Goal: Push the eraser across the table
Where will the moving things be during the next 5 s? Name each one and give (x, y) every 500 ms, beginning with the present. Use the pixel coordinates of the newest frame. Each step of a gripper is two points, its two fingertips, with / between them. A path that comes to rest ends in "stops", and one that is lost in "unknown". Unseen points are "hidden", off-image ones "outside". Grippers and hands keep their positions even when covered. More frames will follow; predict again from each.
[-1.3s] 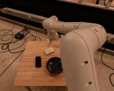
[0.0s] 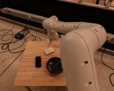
robot's right gripper: (49, 48)/(59, 42) (49, 48)/(59, 42) (49, 48)/(59, 42) (46, 51)/(55, 44) (41, 56)/(49, 48) (40, 63)/(47, 53) (39, 66)/(45, 56) (38, 69)/(44, 58) (37, 72)/(42, 61) (38, 71)/(43, 60) (38, 70)/(43, 59)

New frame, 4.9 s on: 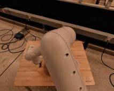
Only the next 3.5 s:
robot's right gripper: (38, 70)/(43, 60) (39, 67)/(43, 57) (39, 63)/(43, 54) (38, 60)/(42, 51) (39, 57)/(43, 48) (40, 56)/(43, 46) (40, 54)/(44, 45) (39, 53)/(43, 44)

